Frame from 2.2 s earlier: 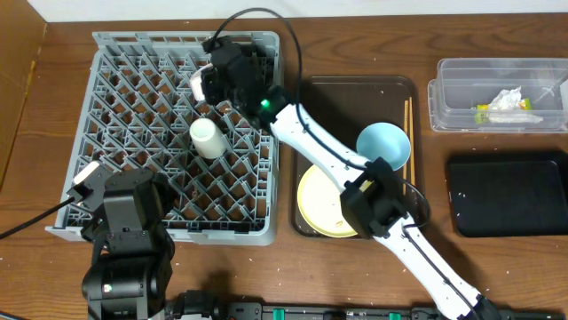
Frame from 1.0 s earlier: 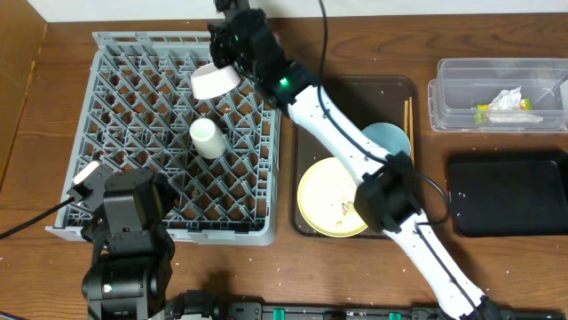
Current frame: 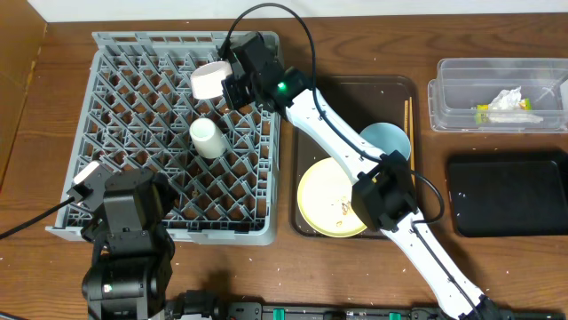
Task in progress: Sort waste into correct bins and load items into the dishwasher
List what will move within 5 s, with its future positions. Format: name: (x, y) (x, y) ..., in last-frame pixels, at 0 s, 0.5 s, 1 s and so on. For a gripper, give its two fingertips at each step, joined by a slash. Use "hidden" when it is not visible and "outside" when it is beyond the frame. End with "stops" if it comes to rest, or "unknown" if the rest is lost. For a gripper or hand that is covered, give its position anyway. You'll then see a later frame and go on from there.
light blue bowl: (383, 148) (383, 148) (383, 148) (383, 148) (383, 148) (371, 125) (332, 105) (256, 118) (223, 127) (159, 170) (162, 183)
right gripper: (232, 103)/(225, 82) (238, 108)/(232, 88) (275, 121)/(281, 107) (312, 134)/(329, 126) (346, 146)/(374, 144) (343, 127)/(357, 125) (313, 111)/(319, 110) (241, 130)/(246, 133) (209, 140)/(213, 143) (146, 184)/(150, 188) (147, 193)/(151, 197)
left gripper: (87, 233)/(108, 217) (87, 233)/(108, 217) (87, 233)/(108, 217) (87, 233)/(108, 217) (87, 233)/(108, 217) (87, 233)/(108, 217) (86, 232)/(108, 216) (80, 235)/(102, 219) (66, 255)/(83, 237) (62, 283)/(62, 260) (62, 283)/(62, 260)

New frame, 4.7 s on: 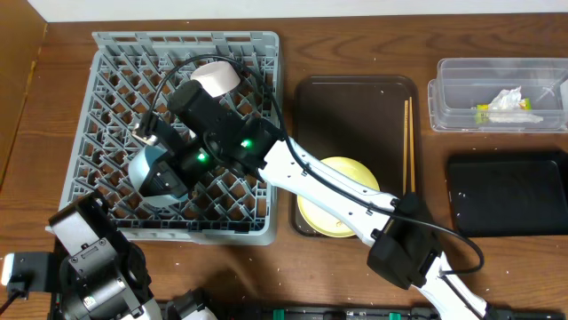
light blue bowl: (158, 176) (165, 187) (177, 182) (181, 180) (185, 178) (193, 178) (197, 175) (201, 173) (205, 170) (210, 170) (214, 169)
right gripper: (143, 189)/(147, 193) (149, 195)/(153, 199) (162, 185)/(166, 188) (170, 180)/(174, 185) (186, 167)/(191, 174) (226, 134)/(231, 145) (219, 149)/(226, 160) (212, 163)/(221, 175) (207, 173)/(218, 185) (215, 166)/(226, 178) (240, 151)/(254, 161)

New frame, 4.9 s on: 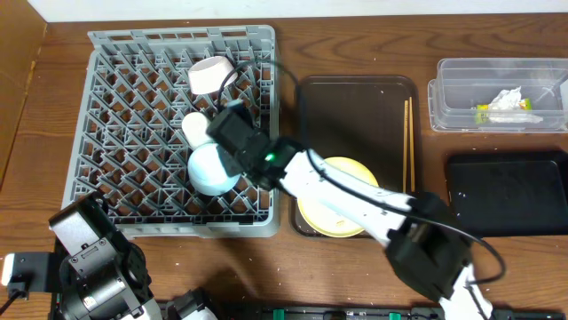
wooden chopstick: (406, 148) (406, 148) (406, 148) (406, 148) (402, 146) (389, 125) (348, 102) (272, 114) (258, 123) (259, 130) (259, 135)
right gripper: (222, 160)/(233, 172) (314, 117)/(341, 117) (378, 142)/(410, 142) (385, 150)/(412, 151) (391, 154)/(407, 154) (386, 133)/(392, 133) (345, 110)/(351, 110) (270, 119)/(275, 119) (300, 127)/(314, 129) (357, 136)/(382, 138) (394, 146)/(424, 149)

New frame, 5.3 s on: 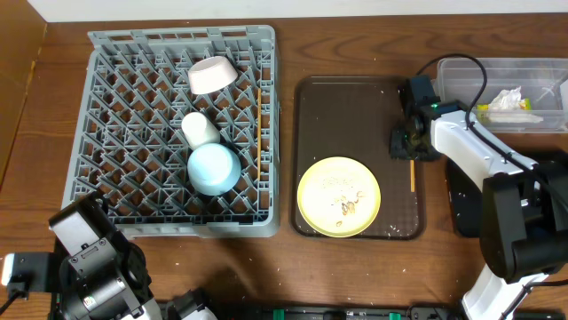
wooden chopstick: (412, 145) (412, 145) (394, 124) (306, 89) (254, 118) (267, 136) stops
yellow plate: (338, 197) (338, 197) (338, 197) (338, 197) (338, 197) (338, 197) (338, 197) (338, 197) (338, 197) (352, 192) (366, 188)
rice and food scraps: (343, 199) (343, 199) (343, 199) (343, 199) (343, 199) (343, 199) (343, 199) (343, 199) (343, 199) (357, 195) (371, 190)
right gripper: (397, 154)/(425, 156) (404, 158)/(418, 158) (391, 132)/(398, 132) (305, 102)/(311, 102) (254, 124)/(261, 125) (287, 124)/(302, 125) (358, 139)/(383, 137) (361, 161)/(380, 157) (363, 184)/(376, 177) (376, 179)/(387, 175) (390, 173)/(399, 172)

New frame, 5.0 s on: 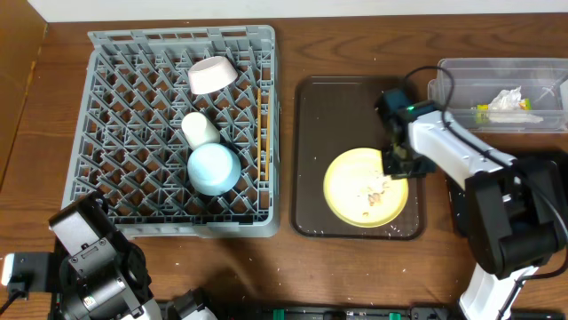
yellow plate: (366, 188) (374, 185) (374, 185) (374, 185) (375, 182) (372, 169) (370, 156) (384, 140) (436, 127) (488, 148) (500, 160)
rice and food scraps: (371, 190) (379, 188) (379, 188) (379, 188) (381, 186) (382, 174) (382, 162) (398, 148) (446, 138) (493, 168) (502, 180)
right gripper: (390, 173)/(399, 172) (379, 151)/(399, 153) (322, 197)/(342, 190) (325, 212)/(346, 205) (332, 210)/(347, 203) (330, 196)/(341, 189) (328, 181)/(335, 175) (339, 161)/(344, 156) (389, 127)/(394, 123) (454, 121)/(461, 118) (491, 124)/(498, 124)

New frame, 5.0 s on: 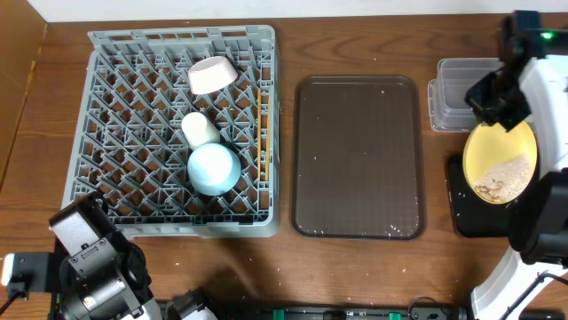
yellow plate: (500, 160) (508, 164) (523, 169) (525, 163) (520, 159) (504, 158) (517, 163) (507, 128) (430, 66) (343, 66) (259, 83)
rice and food scraps: (502, 180) (509, 188) (517, 202) (522, 201) stops
right gripper: (491, 124)/(498, 124) (507, 124)/(513, 126) (528, 128)/(533, 132) (532, 123)/(537, 128) (533, 121)/(538, 126) (530, 123)/(534, 128) (543, 130)/(548, 135) (529, 105)/(535, 111) (439, 52)/(443, 59) (343, 52)/(346, 58) (250, 67)/(252, 72)

